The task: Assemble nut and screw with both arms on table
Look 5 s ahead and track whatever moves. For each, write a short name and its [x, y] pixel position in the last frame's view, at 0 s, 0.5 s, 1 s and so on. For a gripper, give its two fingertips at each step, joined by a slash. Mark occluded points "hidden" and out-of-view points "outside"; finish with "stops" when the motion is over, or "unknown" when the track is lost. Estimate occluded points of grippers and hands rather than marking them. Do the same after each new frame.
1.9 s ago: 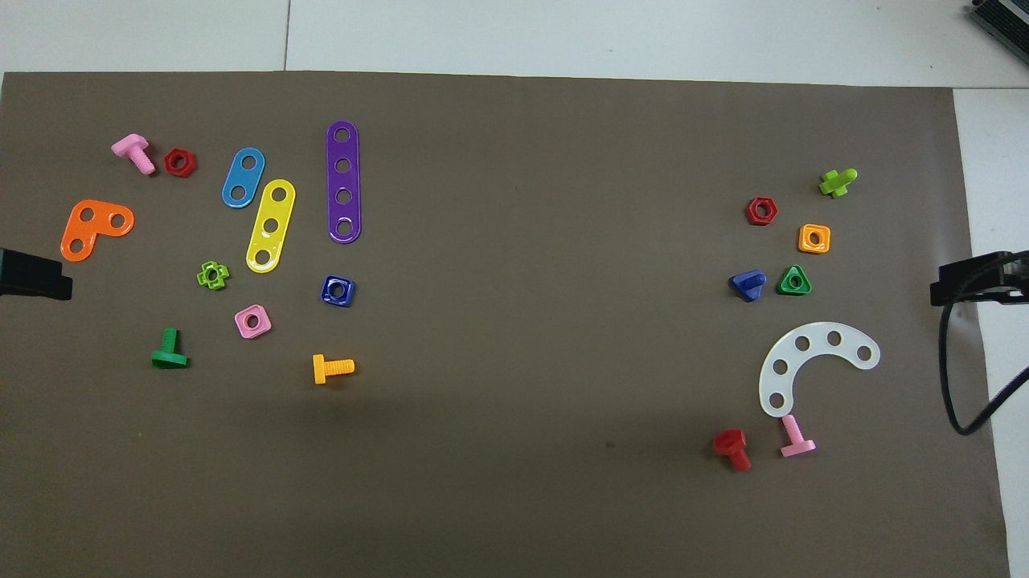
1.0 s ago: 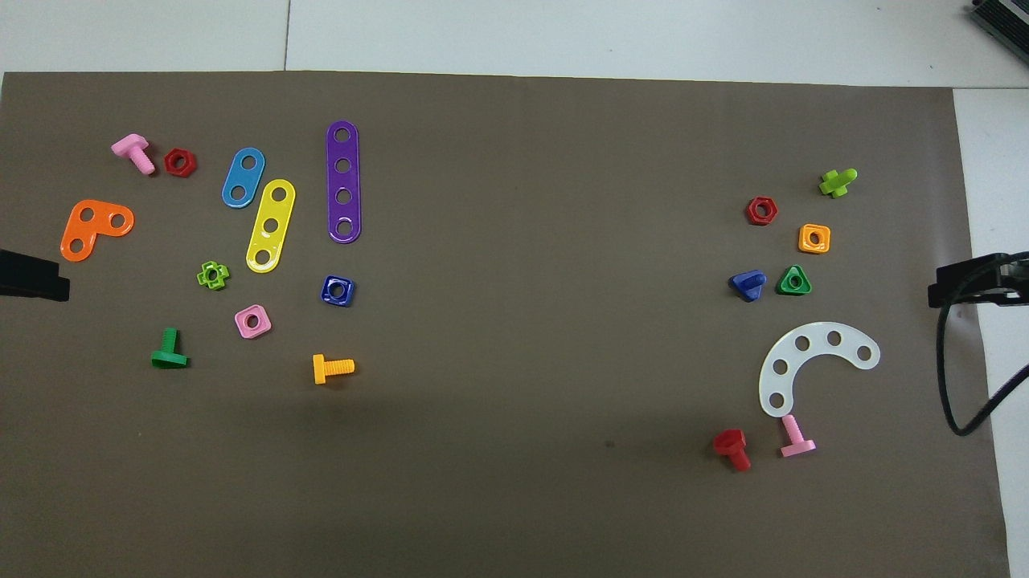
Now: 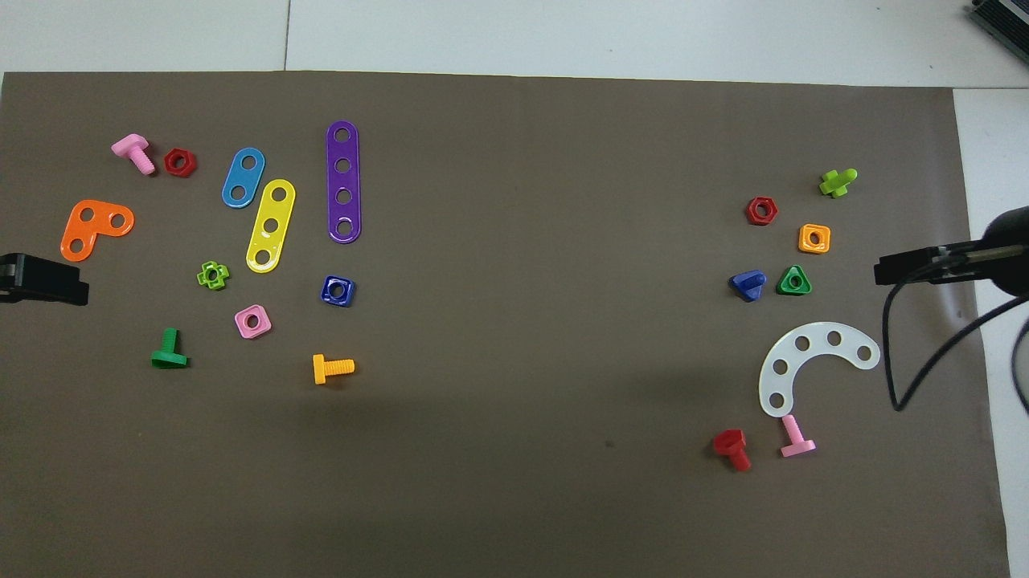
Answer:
blue screw with triangular head: [748, 284] [748, 284] [748, 284] [748, 284] [749, 282] [739, 263] [717, 239] hidden hidden hidden hidden
robot's left gripper: [73, 292]/outside [265, 255]/[198, 259] [349, 254]/[298, 255] [355, 274]/[308, 264] [363, 296]/[318, 281] [359, 309]/[319, 293] [356, 311]/[321, 296] [350, 306]/[327, 296] [355, 308]/[322, 294] [363, 303]/[313, 287] [368, 296]/[320, 291]
robot's right gripper: [968, 268]/[886, 274] [834, 269]/[774, 288] [773, 265]/[725, 283] [764, 275]/[737, 285] [755, 278]/[745, 282] [765, 255]/[753, 258] [644, 232]/[631, 232] [494, 266]/[481, 264] [480, 256]/[468, 255] [489, 269]/[477, 268] [508, 264]/[463, 257]

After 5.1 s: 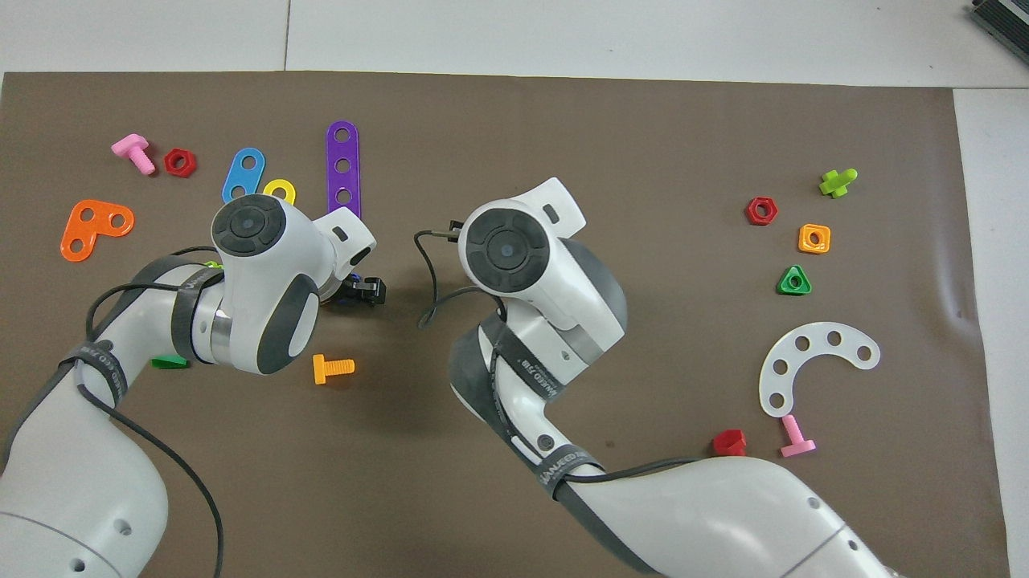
blue square nut: [346, 287] [346, 287] [346, 287] [392, 264] [482, 270] stops
robot's left gripper: [370, 295]/[323, 293] [366, 294]/[329, 294] [360, 294]/[332, 294] [416, 257]/[388, 260] [500, 271]/[472, 274] [498, 267]/[469, 271] [496, 264]/[468, 269] [496, 263]/[468, 268] [496, 263]/[468, 267] [497, 258]/[469, 263] [483, 261]/[455, 265]
robot's right gripper: [530, 247]/[472, 236] [689, 206]/[617, 189] [912, 217]/[828, 204] outside/[949, 262] [1022, 293]/[928, 285] [1021, 295]/[927, 287] [1021, 295]/[927, 287] [1015, 294]/[921, 287] [1026, 295]/[932, 287] stops

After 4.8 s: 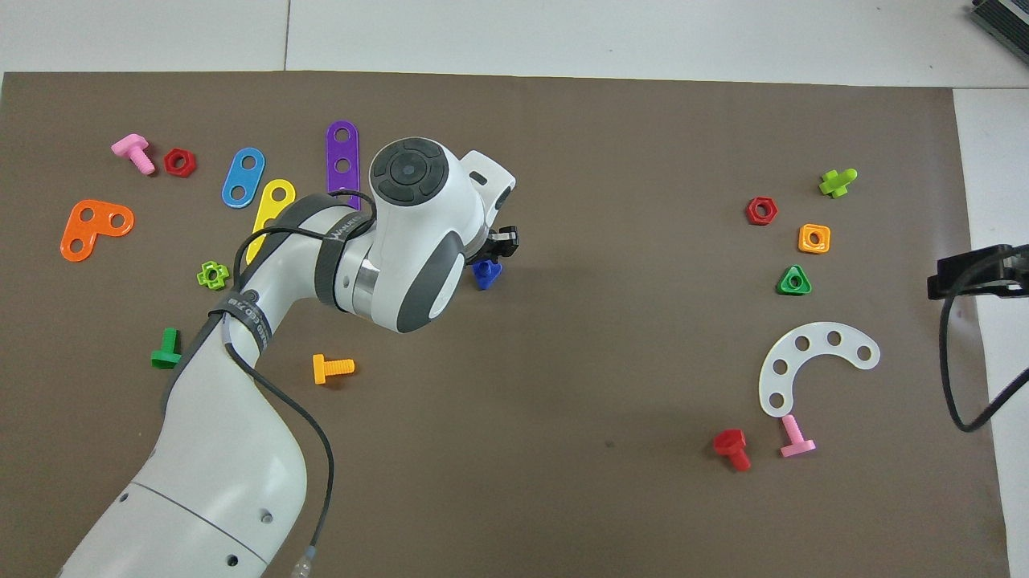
robot's left gripper: [491, 253]/[463, 258] [482, 264]/[454, 268] [483, 251]/[454, 256] [486, 264]/[458, 269] [488, 266]/[460, 271] [491, 268]/[462, 274] [489, 274]/[460, 280] [486, 263]/[457, 271] [492, 271]/[464, 279] stops

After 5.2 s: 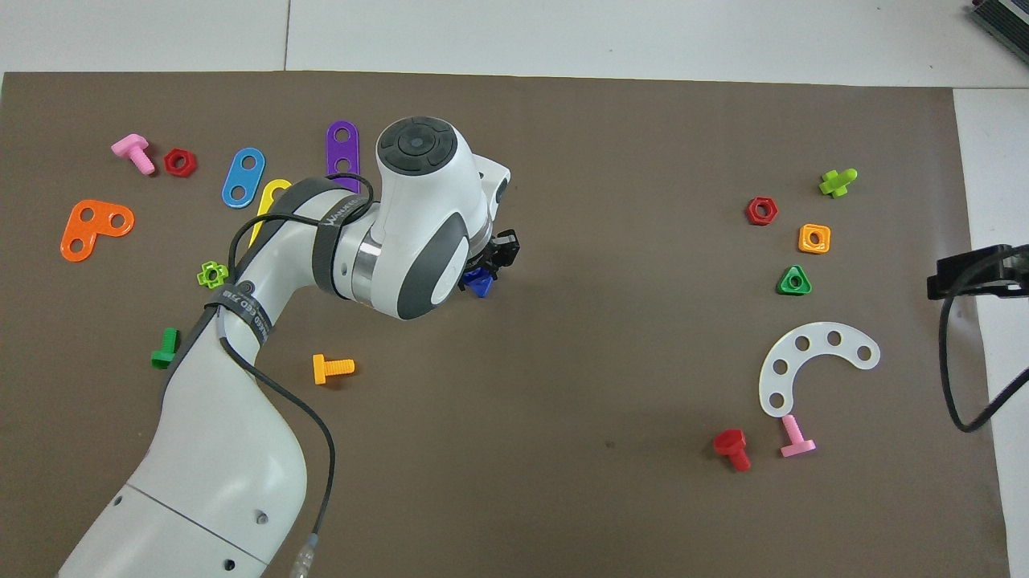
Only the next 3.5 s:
robot's left gripper: [490, 271]/[463, 280] [490, 281]/[463, 291] [497, 285]/[471, 294] [487, 242]/[432, 263] [246, 159]/[179, 178] [110, 211]/[25, 213] [121, 236]/[28, 233] [133, 233]/[44, 232]

